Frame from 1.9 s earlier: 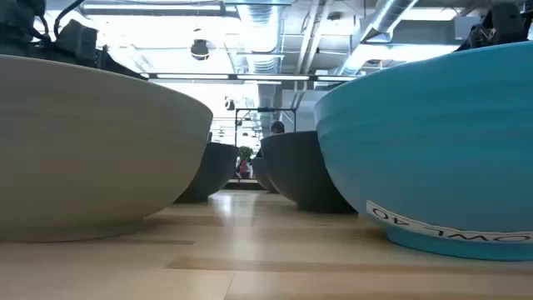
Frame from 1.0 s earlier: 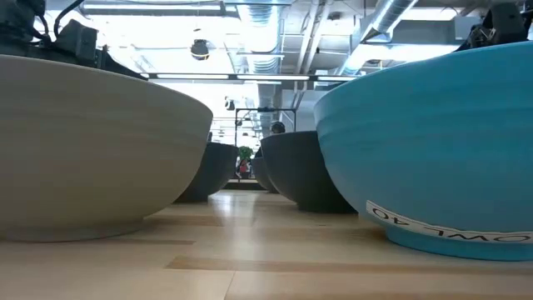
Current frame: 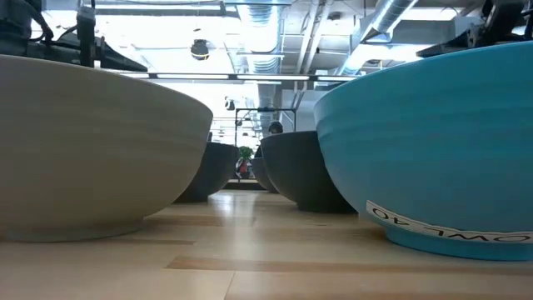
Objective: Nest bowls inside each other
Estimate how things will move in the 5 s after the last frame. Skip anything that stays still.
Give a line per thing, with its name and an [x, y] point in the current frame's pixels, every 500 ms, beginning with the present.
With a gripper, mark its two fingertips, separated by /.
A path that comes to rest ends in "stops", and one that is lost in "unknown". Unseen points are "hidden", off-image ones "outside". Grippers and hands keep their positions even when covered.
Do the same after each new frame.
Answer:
robot's left gripper: [145, 86]/[147, 71] [136, 89]/[141, 75] [134, 109]/[140, 97] [147, 143]/[154, 140] [177, 137]/[184, 135] [180, 143]/[186, 141] [179, 157]/[184, 158] [181, 162]/[186, 163] [171, 172]/[173, 173] [178, 168]/[179, 168] [204, 127]/[204, 127]
robot's right gripper: [416, 55]/[412, 73] [413, 60]/[412, 78] [415, 62]/[417, 77] [439, 79]/[448, 93] [438, 74]/[450, 93] [438, 72]/[450, 92] [437, 66]/[447, 86] [437, 66]/[447, 86] [435, 65]/[446, 86] [436, 65]/[446, 86] [441, 85]/[454, 105]

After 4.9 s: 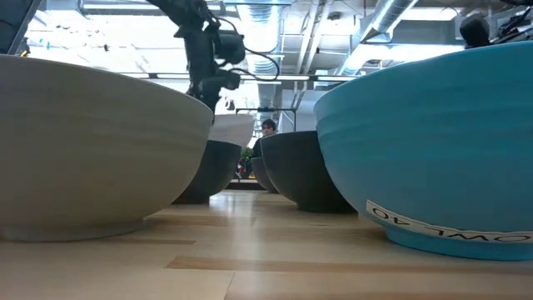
white bowl: [207, 142] [207, 141] [207, 140] [205, 148] [202, 160] stops
dark gray bowl: [191, 169] [196, 169] stops
dark gray bowl: [279, 174] [279, 174] [279, 174] [279, 174] [279, 174] [279, 174] [279, 174] [279, 174] [279, 174] [279, 174] [278, 155]
robot's left gripper: [211, 130]/[211, 130] [201, 115]/[201, 115] [188, 140]/[188, 140] [200, 141]/[200, 139] [200, 138]/[196, 133] [253, 87]/[250, 96] [275, 123]/[271, 126] [279, 145]/[274, 149] [282, 148]/[278, 150] [280, 168]/[276, 171] [272, 162]/[272, 162]
robot's right gripper: [440, 83]/[453, 102] [441, 86]/[455, 105] [439, 86]/[452, 106] [439, 86]/[451, 106] [441, 91]/[455, 110] [441, 92]/[455, 111] [441, 92]/[455, 111] [441, 92]/[455, 112] [445, 99]/[460, 118] stops

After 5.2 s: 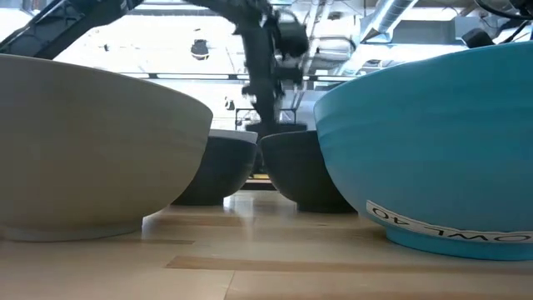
white bowl: [202, 160] [202, 160] [202, 160] [202, 160] [206, 159] [213, 158] [208, 159] [202, 159] stops
dark gray bowl: [199, 168] [199, 168] [199, 168] [199, 168] [203, 168] [211, 168] [206, 169] [201, 170] stops
dark gray bowl: [277, 142] [257, 105] [238, 67] [217, 50] [205, 79] [216, 130] [210, 135] [204, 136] stops
dark gray bowl: [326, 169] [326, 169] [326, 169] [326, 169] [334, 169] [348, 169] stops
robot's left gripper: [271, 132]/[271, 132] [266, 76]/[266, 76] [267, 51]/[267, 51] [221, 24]/[221, 24] [214, 54]/[214, 54] [235, 114]/[235, 114] [214, 122]/[217, 121] [207, 69]/[215, 65] [84, 55]/[88, 47] [6, 86]/[11, 82] [10, 129]/[14, 126]

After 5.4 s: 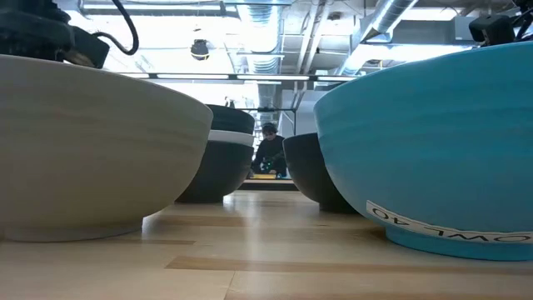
beige bowl: [68, 143] [68, 143] [68, 143] [68, 143] [68, 143] [68, 143] [72, 142] [80, 140] stops
white bowl: [202, 159] [202, 159] [202, 159] [202, 159] [202, 159] [202, 159] [202, 159] [202, 159] [252, 149] [262, 147] [258, 147]
dark gray bowl: [201, 170] [201, 170] [201, 170] [201, 170] [201, 170] [201, 170] [201, 170] [201, 170] [247, 157] [256, 155] [253, 155]
dark gray bowl: [204, 136] [204, 136] [204, 136] [204, 136] [204, 136] [204, 136] [204, 136] [204, 136] [261, 139] [271, 138] [267, 137]
dark gray bowl: hidden hidden hidden hidden hidden hidden hidden [102, 88] [171, 79] [189, 84] [186, 80]
robot's left gripper: [24, 130]/[27, 127] [15, 153]/[17, 151] [19, 129]/[19, 129] [15, 101]/[20, 99] [11, 141]/[16, 143] [32, 147]/[35, 147] [7, 158]/[7, 158] [50, 100]/[50, 100] [173, 80]/[173, 80] [177, 93]/[177, 93] [159, 83]/[159, 83]

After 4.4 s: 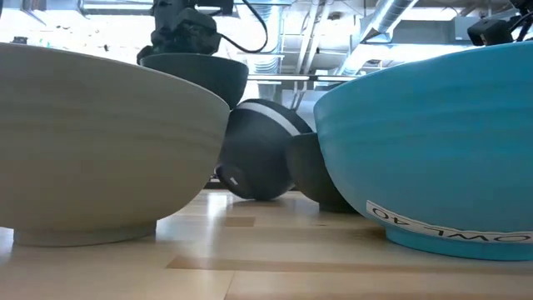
white bowl: [262, 147] [259, 147] [254, 147] [248, 147] [239, 152] [234, 157] [234, 156] [231, 154] [228, 153] [229, 153] [234, 153]
dark gray bowl: [257, 155] [254, 155] [250, 155] [244, 156] [236, 163] [232, 169] [231, 168] [230, 169] [226, 169] [228, 169] [234, 169]
dark gray bowl: [272, 138] [268, 137] [263, 137] [255, 137] [242, 138] [235, 139] [234, 139] [232, 137] [229, 135] [230, 135] [235, 135]
dark gray bowl: [193, 86] [174, 78] [232, 88] [260, 98] [244, 103] [235, 97] [230, 117] [226, 126] [225, 127] [228, 127] [234, 126]
dark gray bowl: [348, 169] [351, 169] [351, 169] [351, 169] [351, 169] [352, 169] [352, 169] [353, 169] [353, 169] [357, 169] [363, 170]
robot's left gripper: [178, 95]/[178, 95] [160, 86]/[160, 86] [215, 72]/[215, 72] [232, 117]/[232, 117] [215, 113]/[215, 113] [209, 104]/[209, 104] [199, 106]/[201, 105] [195, 98]/[205, 93] [199, 99]/[200, 99] [197, 106]/[197, 106] [214, 107]/[214, 107]

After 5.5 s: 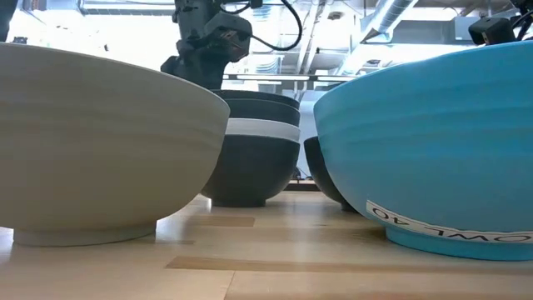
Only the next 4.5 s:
beige bowl: [82, 140] [82, 140] [82, 140] [82, 140] [82, 140] [82, 140] [87, 106] [121, 51] [173, 20] [222, 29]
robot's left gripper: [209, 110]/[216, 106] [203, 60]/[215, 52] [116, 39]/[124, 12] [78, 98]/[88, 79] [70, 113]/[80, 92] [75, 143]/[84, 123] [74, 142]/[76, 140] [132, 79]/[132, 78] [163, 48]/[163, 48] [211, 48]/[211, 48]
robot's right gripper: [448, 96]/[460, 119] [448, 96]/[460, 119] [448, 96]/[460, 119] [448, 96]/[460, 119] [448, 96]/[460, 119] [448, 96]/[460, 119] [448, 97]/[460, 119] [447, 76]/[455, 103] [465, 52]/[472, 89] outside/[478, 40]

